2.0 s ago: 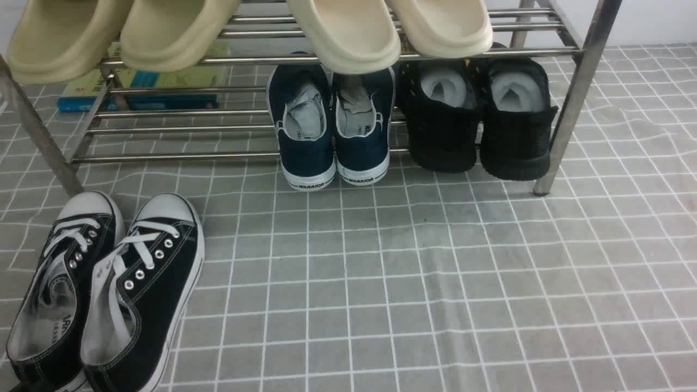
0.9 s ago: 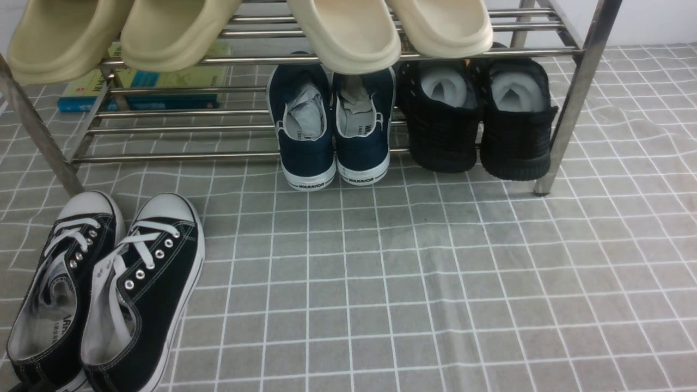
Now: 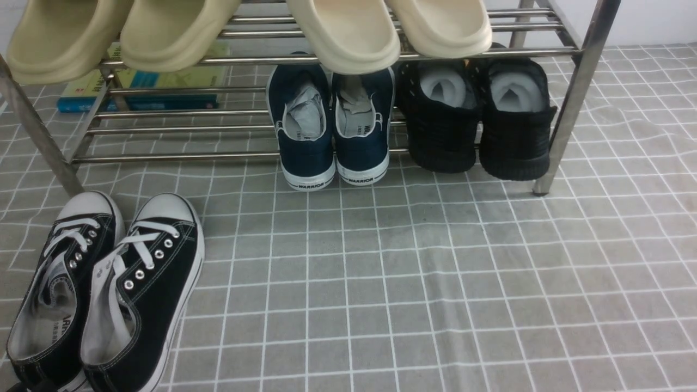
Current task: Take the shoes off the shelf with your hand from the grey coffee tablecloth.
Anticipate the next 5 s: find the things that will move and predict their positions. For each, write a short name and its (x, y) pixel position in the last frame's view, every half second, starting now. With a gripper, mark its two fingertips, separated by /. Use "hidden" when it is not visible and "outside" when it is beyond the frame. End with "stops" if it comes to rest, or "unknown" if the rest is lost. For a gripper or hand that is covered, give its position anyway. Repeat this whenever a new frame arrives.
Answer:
black knit sneaker: (439, 112) (439, 112) (439, 112) (439, 112) (439, 113) (442, 116) (445, 120) (461, 128) (466, 194) (468, 248) (453, 264)
robot's right gripper: outside (628, 235)/(635, 233) (500, 171)/(516, 158) (441, 148)/(462, 104) (440, 161)/(456, 119) (441, 154)/(452, 123) (452, 156)/(455, 147) (480, 164)/(485, 154) (501, 216)/(506, 204) (486, 305)/(489, 291) (458, 304)/(460, 291)

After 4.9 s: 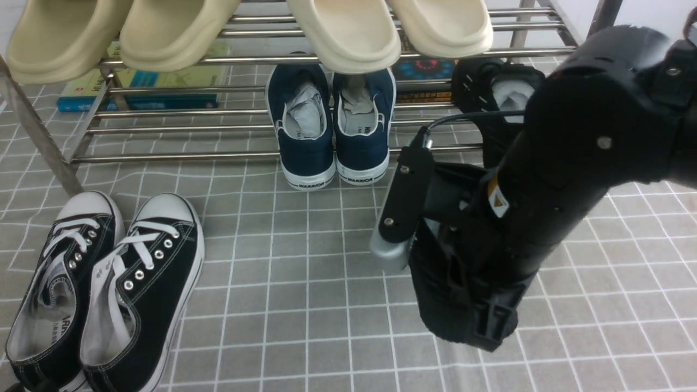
black knit sneaker: (458, 257) (432, 292) stops
black knit sneaker: (510, 122) (510, 122) (510, 122) (510, 122) (510, 125) (520, 193) (531, 263) (533, 277) (535, 290) stops
robot's right gripper: (461, 303)/(464, 289) (432, 321)/(443, 289) (497, 193)/(528, 145) (511, 157)/(539, 113) (517, 165)/(532, 135) (549, 202)/(553, 196) (543, 302)/(547, 297) (546, 343)/(556, 332) (569, 277)/(589, 261) (614, 241)/(614, 241) (616, 243)/(616, 243)

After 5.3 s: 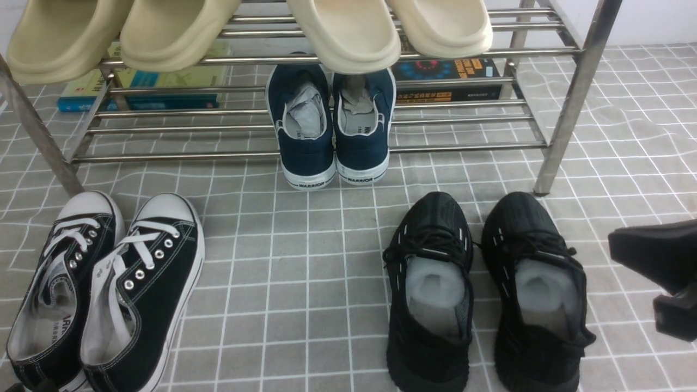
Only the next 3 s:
robot's right gripper: (614, 246)/(614, 246) outside outside outside outside stops

